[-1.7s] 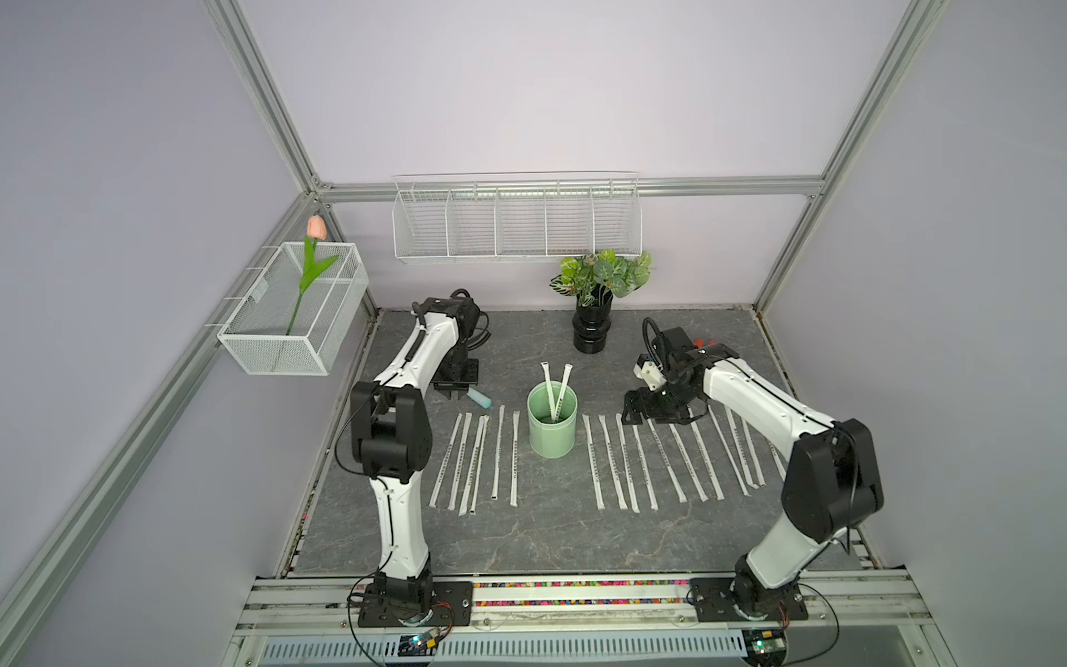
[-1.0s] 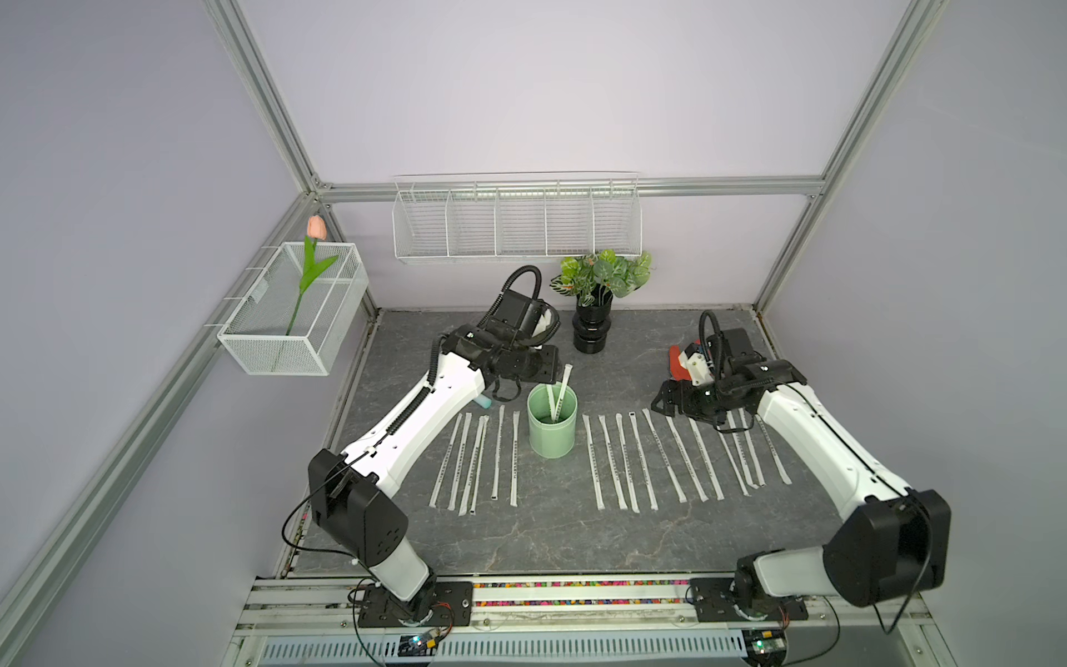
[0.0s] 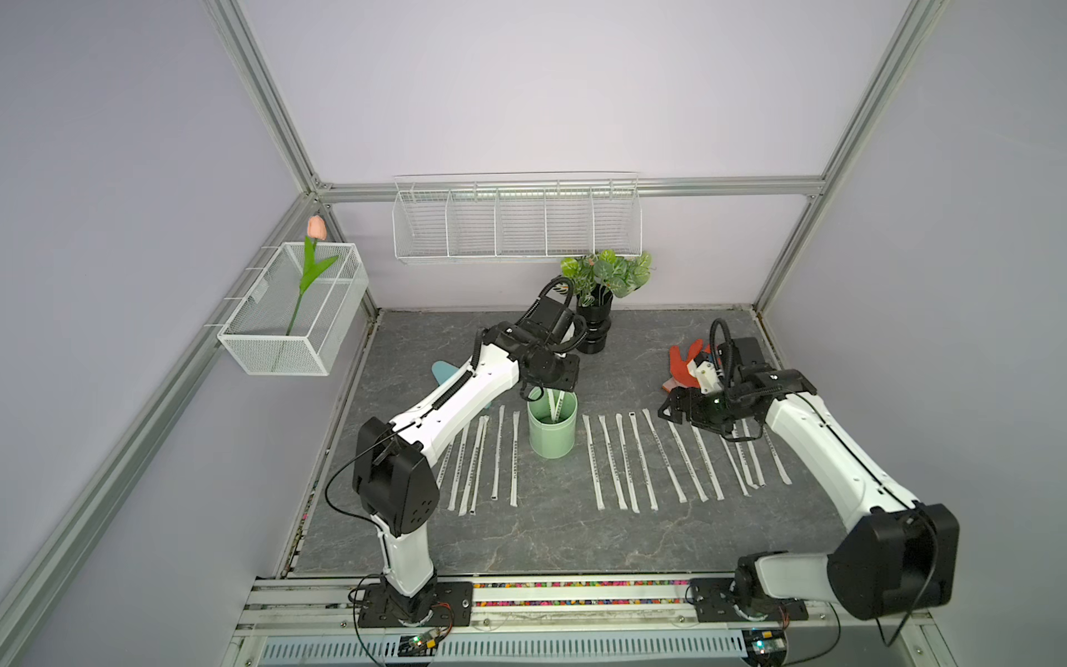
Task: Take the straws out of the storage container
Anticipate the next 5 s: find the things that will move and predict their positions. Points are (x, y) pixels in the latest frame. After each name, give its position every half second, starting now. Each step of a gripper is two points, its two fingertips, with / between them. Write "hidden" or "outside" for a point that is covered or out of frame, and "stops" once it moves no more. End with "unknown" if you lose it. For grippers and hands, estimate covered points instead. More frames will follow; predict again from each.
white paper-wrapped straw: (558, 404) (558, 405) (560, 406) (563, 407) (562, 401) (528, 382) (478, 358) (448, 385) (428, 437) (425, 450) (425, 457)
robot's left gripper: (558, 378)/(578, 381) (560, 383)/(577, 386) (564, 383)/(575, 385) (568, 382)/(571, 383) (565, 374)/(567, 375) (559, 339)/(562, 339) (481, 303)/(484, 304) (439, 351)/(442, 351) (431, 400)/(434, 400) (436, 418)/(439, 418) (434, 422)/(437, 422)

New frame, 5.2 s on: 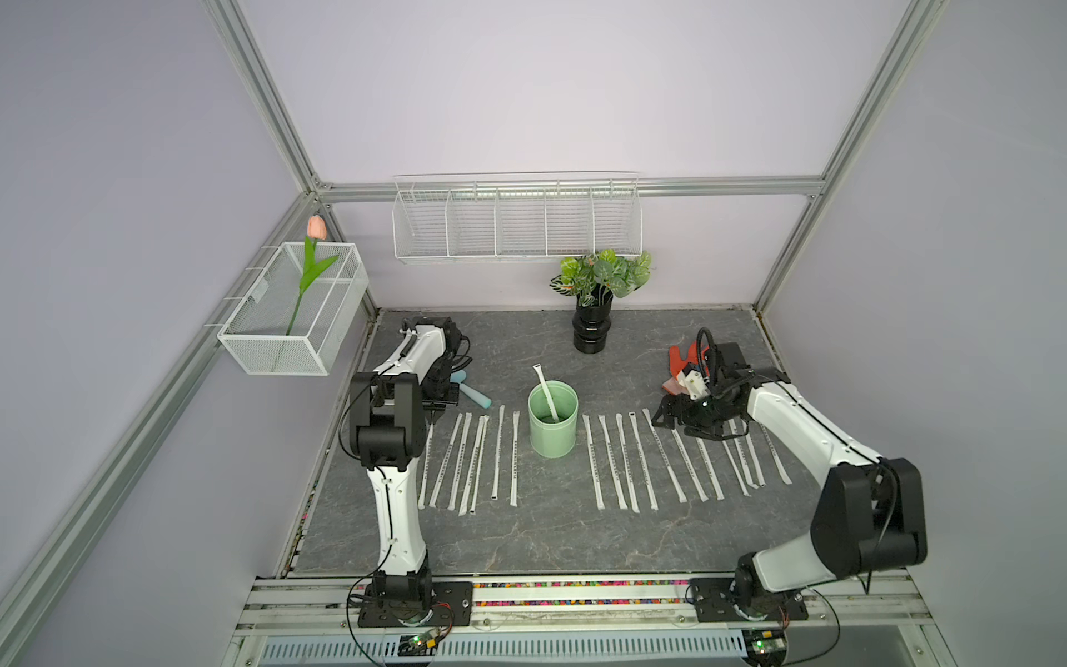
white paper-wrapped straw: (552, 404) (552, 404) (552, 404) (552, 404) (552, 404) (552, 404) (553, 404) (557, 405) (560, 399) (549, 385) (506, 370)
robot's left gripper: (432, 423)/(435, 424) (432, 428)/(436, 428) (430, 427)/(437, 428) (435, 412)/(443, 412) (496, 371)/(508, 367) (536, 382)/(548, 379) (542, 378)/(552, 375) (546, 377)/(552, 376) (549, 370)/(552, 369) (540, 352)/(543, 351) (509, 331)/(512, 331)

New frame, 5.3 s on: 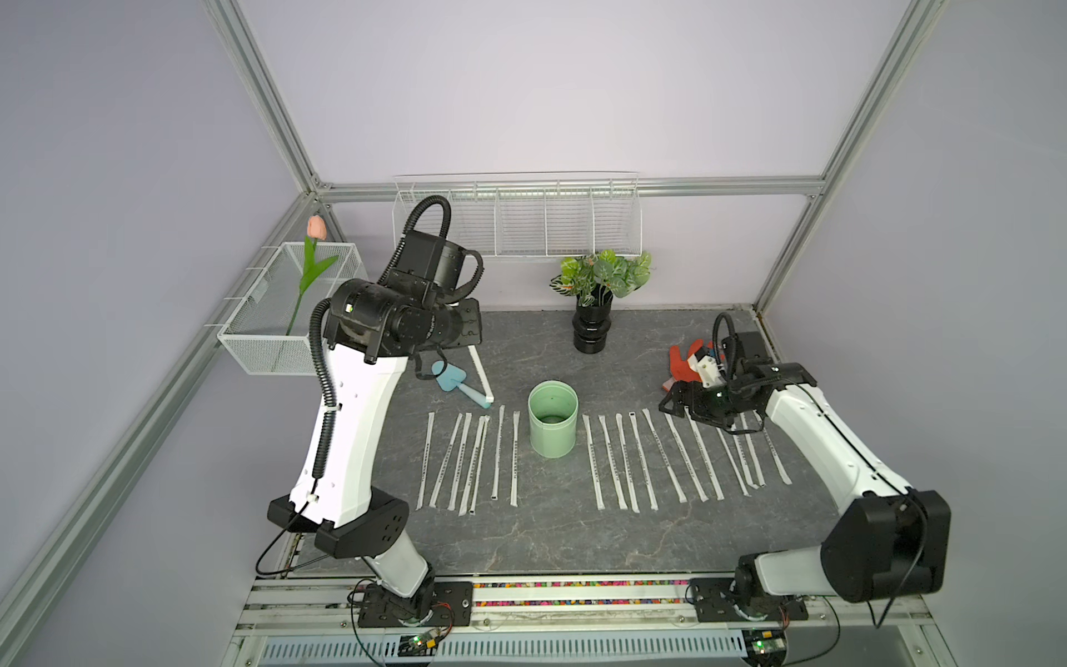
white paper-wrapped straw: (478, 362) (450, 360) (433, 390) hidden hidden hidden hidden hidden (405, 455) hidden hidden
robot's left gripper: (465, 328)/(467, 328) (444, 325)/(445, 325) (438, 365)/(439, 365) (411, 387)/(412, 387) (411, 413)/(412, 413) (410, 417)/(413, 418) (406, 416)/(416, 417) (384, 406)/(427, 405) (369, 402)/(414, 386) (378, 411)/(421, 394) (390, 406)/(431, 393)
robot's right gripper: (660, 408)/(691, 417) (660, 409)/(691, 418) (660, 413)/(691, 422) (655, 419)/(686, 429) (653, 419)/(683, 429) (651, 419)/(681, 429) (649, 417)/(679, 426) (661, 405)/(694, 412) (709, 419)/(750, 421) (711, 423)/(752, 425) (702, 403)/(740, 404)

